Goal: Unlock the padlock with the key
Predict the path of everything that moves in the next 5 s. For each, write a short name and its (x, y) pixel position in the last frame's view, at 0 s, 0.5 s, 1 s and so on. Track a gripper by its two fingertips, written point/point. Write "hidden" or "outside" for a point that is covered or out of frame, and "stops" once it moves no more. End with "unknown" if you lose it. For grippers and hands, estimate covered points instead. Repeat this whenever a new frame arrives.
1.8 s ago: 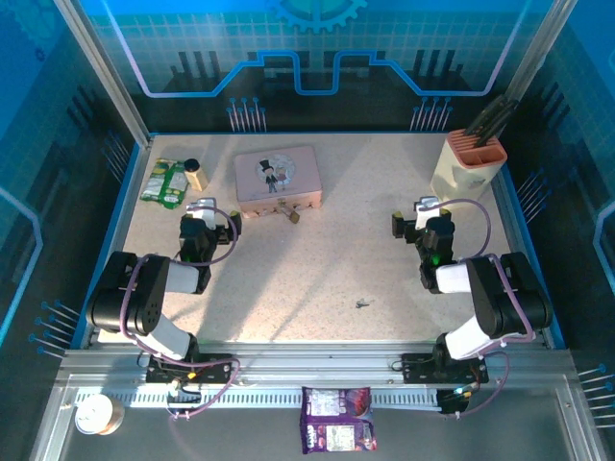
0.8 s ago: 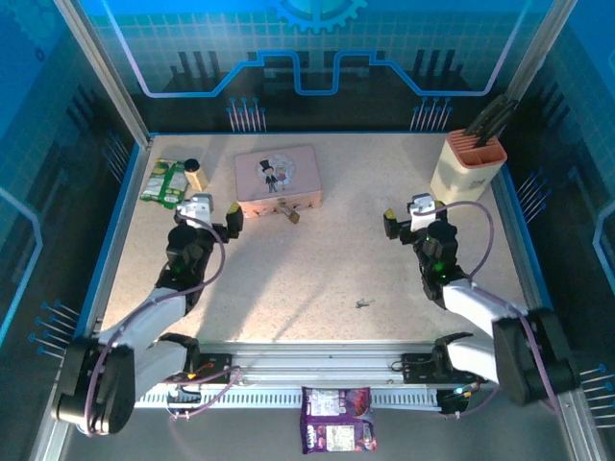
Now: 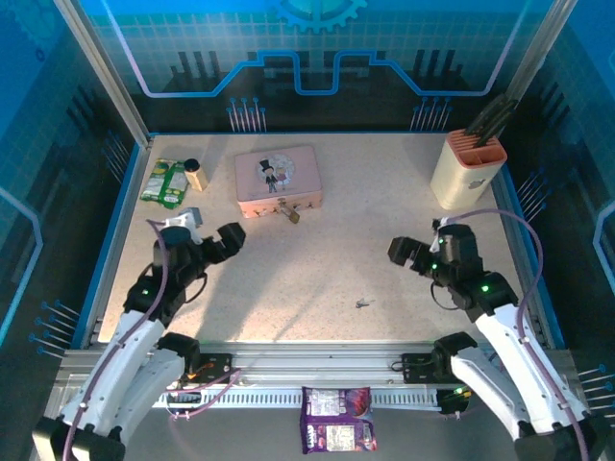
robot's left gripper: (212, 239)/(239, 227) (257, 270)/(287, 267) (262, 274)/(293, 272) stops
robot's right gripper: (396, 245)/(426, 256) (368, 291)/(391, 300) (366, 297)/(380, 305) (365, 300)/(374, 306) (365, 301)/(371, 305) (367, 302)/(371, 305) (362, 301)/(369, 305) (359, 301)/(369, 307) (361, 303)/(368, 307) (363, 297)/(369, 300) (357, 295)/(366, 299)

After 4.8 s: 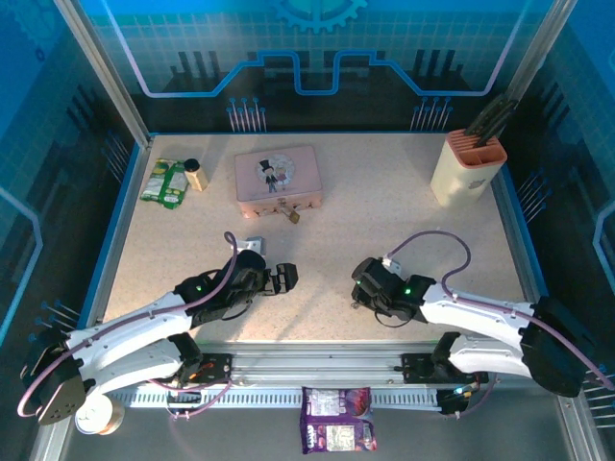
small metal key: (357, 304) hidden hidden hidden hidden hidden (307, 272) (307, 272) hidden (307, 259) (313, 245)
robot's left gripper: (261, 273)/(292, 270) (258, 271)/(290, 270) (257, 271)/(289, 269) (257, 271)/(288, 269) (256, 271)/(288, 268) (272, 256)/(301, 254) (297, 253)/(312, 255) (305, 254)/(315, 255) (311, 254)/(312, 254) (307, 248)/(307, 248) (308, 230)/(309, 230)
robot's right gripper: (359, 290)/(368, 295) (355, 298)/(364, 302) (355, 300)/(363, 303) (351, 305)/(359, 307) (355, 306)/(357, 306) (326, 274)/(327, 274) (308, 268)/(308, 267) (307, 266)/(307, 265) (308, 264)/(308, 263) (312, 258)/(318, 253) (326, 238)/(330, 237)

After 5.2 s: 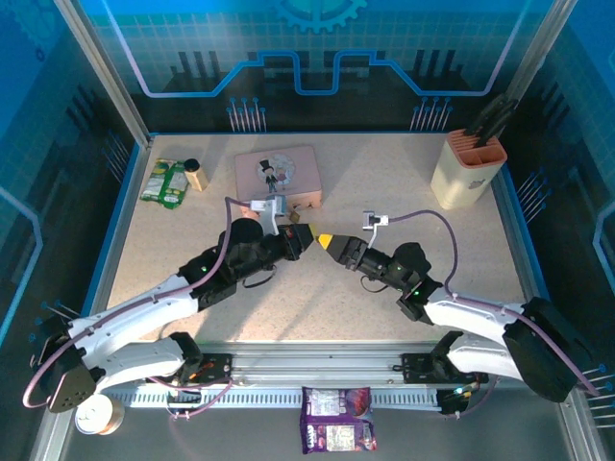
small metal key: (316, 238) (320, 231) (321, 232) (323, 232) (324, 233) (331, 235) (343, 243) (356, 254) (357, 259) stops
robot's left gripper: (314, 227)/(314, 227) (320, 222)/(321, 222) (322, 223)/(322, 223) (322, 223)/(322, 223) (322, 222)/(322, 222) (309, 223)/(319, 222) (275, 229)/(294, 225) (277, 229)/(296, 223) (285, 220)/(300, 212) (288, 213)/(296, 208) (291, 213)/(293, 212)
robot's right gripper: (322, 237)/(325, 237) (325, 234)/(326, 235) (326, 235)/(326, 235) (327, 236)/(327, 236) (328, 236)/(328, 236) (333, 238)/(333, 238) (358, 249)/(358, 249) (362, 255)/(362, 255) (364, 261)/(364, 261) stops

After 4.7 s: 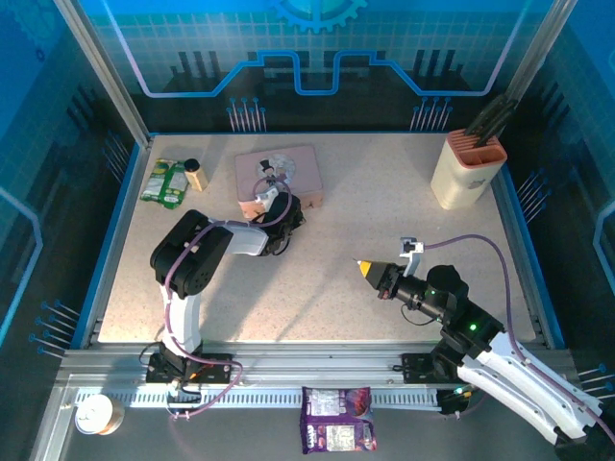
pink tin box: (279, 181) (281, 189) (284, 198) (292, 207) (304, 217) (316, 227) stops
robot's left gripper: (289, 213)/(293, 210) (290, 216)/(293, 215) (301, 229)/(304, 228) (321, 247)/(324, 248) (327, 265)/(329, 266) (315, 270)/(324, 273) (312, 265)/(324, 268) (311, 272)/(324, 275) (316, 273)/(323, 274) stops

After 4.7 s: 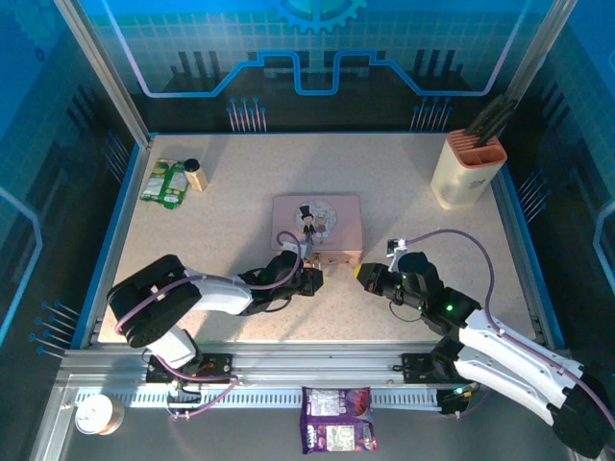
small metal key: (352, 267) (351, 270) (350, 273) (349, 276) (345, 277) (342, 276) (343, 272) stops
brass padlock: (316, 265) (321, 264) (325, 263) (330, 262) (331, 260) (333, 259) (335, 258) stops
pink tin box: (316, 230) (317, 227) (319, 224) (320, 221) (321, 219) (322, 218) stops
robot's left gripper: (318, 275)/(321, 275) (320, 273)/(323, 272) (325, 265)/(327, 263) (329, 261)/(331, 259) (330, 260)/(331, 258) (332, 257)/(334, 255) (336, 257)/(337, 256) stops
robot's right gripper: (357, 269)/(357, 269) (360, 273)/(360, 274) (358, 278)/(359, 279) (354, 279)/(354, 279) (346, 279)/(346, 280) (348, 279)/(348, 280) stops

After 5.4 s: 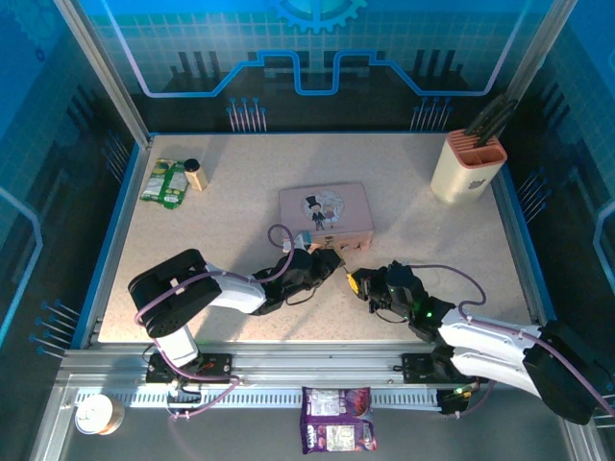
robot's right gripper: (350, 275)/(350, 275) (350, 275)/(350, 276) (351, 274)/(351, 274) (350, 274)/(350, 275) (350, 274)/(350, 274) (351, 273)/(351, 274) (351, 274)/(351, 274) (350, 273)/(350, 273) (348, 268)/(348, 268) (355, 257)/(362, 268) (347, 276)/(360, 270)

